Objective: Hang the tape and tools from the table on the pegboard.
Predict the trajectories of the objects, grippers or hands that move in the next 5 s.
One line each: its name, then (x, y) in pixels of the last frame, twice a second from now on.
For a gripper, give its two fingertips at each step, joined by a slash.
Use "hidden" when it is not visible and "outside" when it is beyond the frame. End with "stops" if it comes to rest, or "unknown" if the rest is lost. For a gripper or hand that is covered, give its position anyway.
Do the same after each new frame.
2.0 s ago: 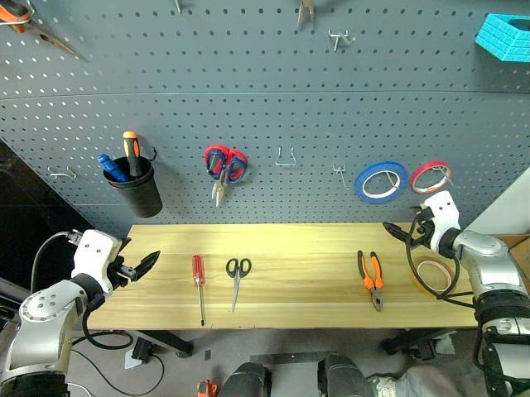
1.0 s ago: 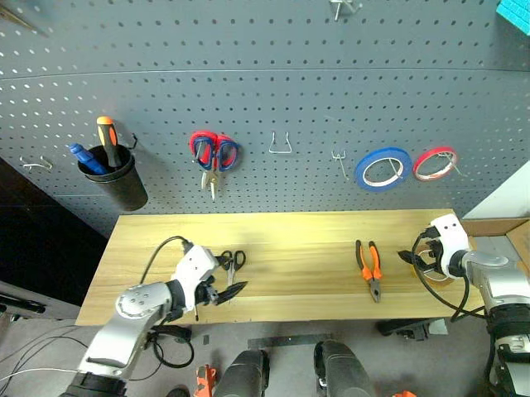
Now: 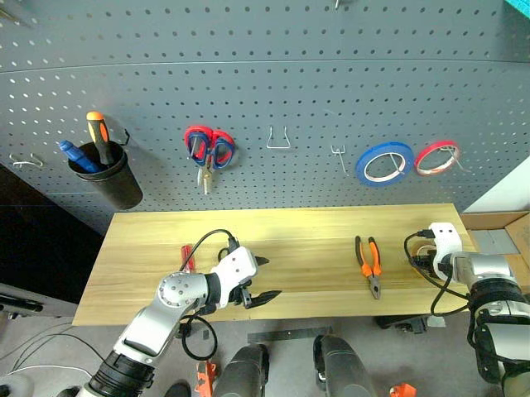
yellow tape roll: (430, 262) (391, 210) (356, 172) (328, 174) (318, 172) (317, 170) (317, 168) (318, 166) (326, 166) hidden (336, 165)
orange and black pliers: (369, 265) (362, 261) (360, 261) (357, 262) (356, 263) (357, 262) (358, 260) (336, 238) (282, 185) (247, 104) (257, 87)
black-handled scissors: (228, 267) (223, 270) (222, 273) (221, 275) (221, 276) (220, 274) (220, 272) (221, 270) (223, 268) stops
red-handled screwdriver: (190, 274) (184, 278) (182, 283) (182, 285) (182, 286) (181, 284) (180, 282) (181, 280) (185, 277) stops
left gripper: (270, 261)/(282, 290) (273, 237)/(286, 266) (270, 222)/(285, 251) (266, 222)/(282, 250) (265, 227)/(282, 255) (265, 241)/(281, 269) (264, 255)/(280, 284) (256, 243)/(275, 270) (236, 202)/(262, 223) (216, 182)/(249, 196) (206, 180)/(242, 191)
right gripper: (412, 261)/(422, 251) (374, 224)/(385, 215) (338, 193)/(349, 185) (312, 194)/(320, 188) (308, 202)/(318, 195) (323, 227)/(337, 216) (337, 253)/(357, 238) (325, 248)/(343, 230) (275, 210)/(294, 178) (239, 133)/(265, 104) (244, 105)/(272, 85)

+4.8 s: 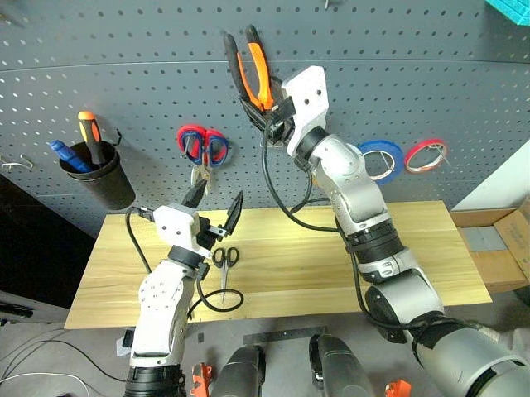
orange and black pliers: (254, 81) (261, 96) (267, 113) (271, 126) (273, 128) (277, 129) (278, 129) (277, 129) (277, 130) (279, 129) (283, 130)
black-handled scissors: (225, 267) (226, 267) (226, 267) (226, 268) (227, 269) (228, 268) (229, 268) (229, 269) (226, 268) (230, 241) (224, 192)
left gripper: (206, 179)/(243, 190) (206, 181)/(242, 193) (206, 183)/(241, 195) (199, 200)/(233, 211) (199, 245)/(231, 250) (206, 270)/(239, 273) (210, 269)/(240, 271) (221, 269)/(235, 269) (223, 270)/(229, 270) (227, 246)/(232, 247) (219, 201)/(225, 202)
right gripper: (241, 99)/(270, 79) (248, 113)/(276, 93) (249, 125)/(281, 103) (258, 152)/(295, 128) (281, 245)/(301, 213) (278, 303)/(288, 265) (275, 305)/(286, 268) (274, 306)/(284, 268) (275, 291)/(288, 257) (266, 279)/(277, 242) (250, 262)/(260, 218)

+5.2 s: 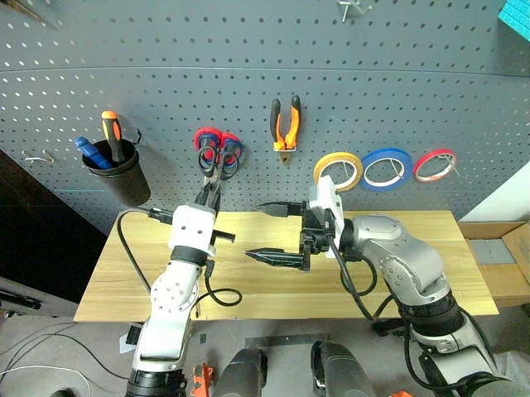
black-handled scissors: (217, 170) (205, 166) (211, 166) (214, 165) (208, 167) (212, 168) stops
red-handled screwdriver: (195, 275) (195, 275) (195, 275) hidden hidden (192, 276) (191, 276) (190, 276) (166, 185) (91, 54) (79, 78)
left gripper: (211, 182)/(218, 183) (201, 178)/(208, 179) (208, 177)/(214, 178) (211, 172)/(217, 173) (190, 187)/(221, 189) (155, 243)/(186, 244) (164, 260)/(193, 261) (182, 263)/(194, 263) (164, 174)/(173, 174) (85, 47)/(103, 47) (70, 69)/(87, 69)
right gripper: (244, 252)/(255, 207) (242, 247)/(253, 201) (240, 243)/(251, 197) (249, 198)/(274, 166) (249, 203)/(272, 170) (248, 246)/(262, 211) (254, 257)/(267, 221) (259, 260)/(272, 226) (235, 259)/(243, 211) (207, 212)/(222, 166) (211, 191)/(232, 152)

